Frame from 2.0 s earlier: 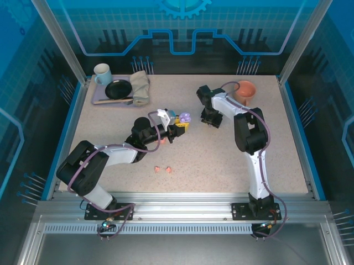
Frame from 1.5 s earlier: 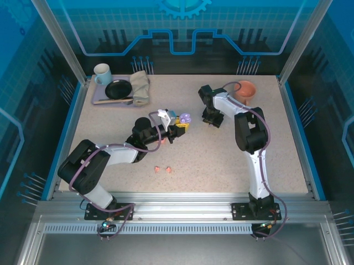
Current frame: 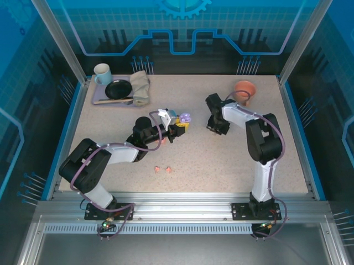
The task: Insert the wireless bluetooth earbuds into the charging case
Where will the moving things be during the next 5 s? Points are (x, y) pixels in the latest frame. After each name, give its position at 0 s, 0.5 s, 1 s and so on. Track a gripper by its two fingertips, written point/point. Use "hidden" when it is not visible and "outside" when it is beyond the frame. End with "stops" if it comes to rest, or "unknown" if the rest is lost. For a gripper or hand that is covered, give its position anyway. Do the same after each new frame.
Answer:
robot's right gripper: (216, 132)/(217, 132) (220, 118)/(221, 119) (212, 143)/(213, 143) (209, 153)/(213, 153) (207, 149)/(215, 152) (208, 153)/(215, 156) (208, 153)/(215, 156) (208, 153)/(213, 155) (209, 153)/(212, 154) (210, 150)/(212, 150) (210, 141)/(212, 142)

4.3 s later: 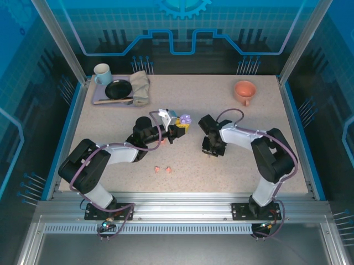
purple charging case: (185, 119) (185, 120) (185, 120) (187, 121) (193, 120) (198, 115) (200, 115) stops
robot's left gripper: (187, 122)/(188, 125) (186, 122)/(188, 125) (186, 123)/(188, 126) (187, 125)/(189, 128) (195, 123)/(196, 126) (200, 118)/(201, 121) (203, 119)/(204, 122) stops
robot's right gripper: (209, 153)/(212, 154) (210, 146)/(212, 146) (212, 139)/(214, 140) (212, 127)/(215, 127) (210, 111)/(212, 111) (208, 112)/(210, 113) (207, 112)/(209, 112) (206, 112)/(208, 112) (206, 113)/(207, 113) stops

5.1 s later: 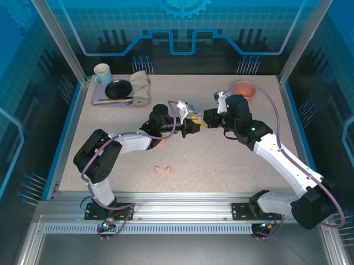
purple charging case: (201, 116) (202, 117) (202, 117) (202, 115) (202, 116) (203, 118) (208, 116) (212, 111) (208, 119) (206, 121) hidden
robot's left gripper: (204, 120)/(205, 123) (204, 121)/(205, 124) (204, 121)/(205, 124) (204, 119)/(205, 122) (204, 119)/(205, 122) (204, 121)/(205, 124) (207, 123)/(208, 125) (214, 118)/(216, 118) (206, 126)/(209, 125) (193, 125)/(205, 120) (163, 107)/(178, 102)
robot's right gripper: (205, 113)/(206, 113) (205, 116)/(206, 116) (204, 117)/(207, 117) (204, 110)/(213, 111) (209, 103)/(220, 106) (203, 109)/(213, 111) (212, 117)/(223, 119) (224, 128)/(234, 132) (223, 129)/(234, 133) (220, 131)/(233, 136) (190, 131)/(207, 134)

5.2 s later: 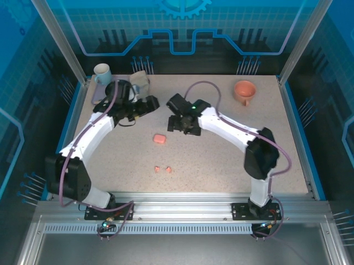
pink charging case: (160, 139) (160, 139) (160, 139) (161, 140) (171, 142) (180, 144) (180, 144) (181, 144) (181, 144) (182, 144) (194, 146)
robot's left gripper: (142, 113)/(157, 105) (111, 121)/(121, 105) (112, 121)/(121, 105) (114, 121)/(123, 106) (128, 123)/(139, 110) (148, 127)/(162, 117) (135, 120)/(150, 109) (130, 119)/(145, 108) (131, 120)/(146, 109) (132, 121)/(146, 110) (142, 126)/(156, 116)
robot's right gripper: (174, 128)/(193, 131) (156, 130)/(173, 134) (153, 135)/(169, 138) (157, 138)/(167, 140) (182, 141)/(191, 142) (199, 146)/(212, 148) (174, 136)/(190, 135) (175, 145)/(190, 142) (175, 145)/(189, 144) (176, 145)/(187, 145) (192, 146)/(202, 149)

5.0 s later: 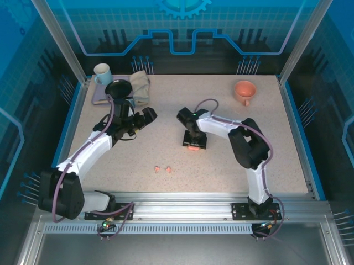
pink charging case: (194, 146) (207, 146) (207, 142) (205, 140) (205, 140) (204, 138) (201, 133) (198, 129) (195, 126) (193, 126) (190, 126)
robot's left gripper: (141, 126)/(154, 116) (169, 133)/(181, 127) (186, 139)/(195, 135) (194, 143)/(202, 140) (200, 142)/(205, 139) (203, 140)/(207, 138) (205, 138)/(206, 137) (204, 137)/(206, 136) (191, 127)/(192, 127) (189, 130)/(190, 129) (188, 128)/(189, 128)
robot's right gripper: (189, 146)/(200, 148) (204, 144)/(213, 150) (204, 138)/(212, 146) (202, 136)/(209, 144) (201, 134)/(208, 143) (202, 133)/(209, 142) (202, 133)/(209, 141) (210, 116)/(219, 128) (205, 118)/(215, 124) (195, 121)/(203, 124) (191, 124)/(198, 126)

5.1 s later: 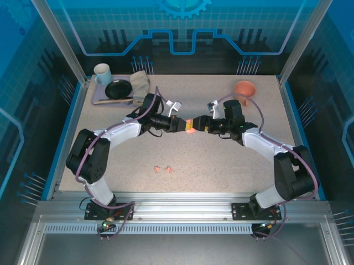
pink charging case: (190, 126) (186, 120) (179, 117) (180, 115) (182, 115) (182, 116) (183, 116) (183, 115) (186, 114) (185, 122) (185, 126)
robot's left gripper: (188, 128)/(189, 128) (183, 121)/(184, 121) (176, 121)/(177, 121) (177, 118)/(178, 117) (180, 118)/(181, 118) (180, 119)/(181, 119) (182, 118)/(183, 118) (182, 118)/(184, 118) (177, 112)/(181, 112) (175, 124)/(180, 122) (180, 131)/(183, 129)
robot's right gripper: (191, 124)/(198, 126) (201, 128)/(208, 132) (202, 126)/(210, 131) (193, 113)/(199, 116) (191, 119)/(195, 119) (191, 119)/(194, 119) (188, 119)/(190, 119) (188, 118)/(188, 118) (191, 116)/(191, 116) (192, 123)/(192, 123) (188, 127)/(188, 127)

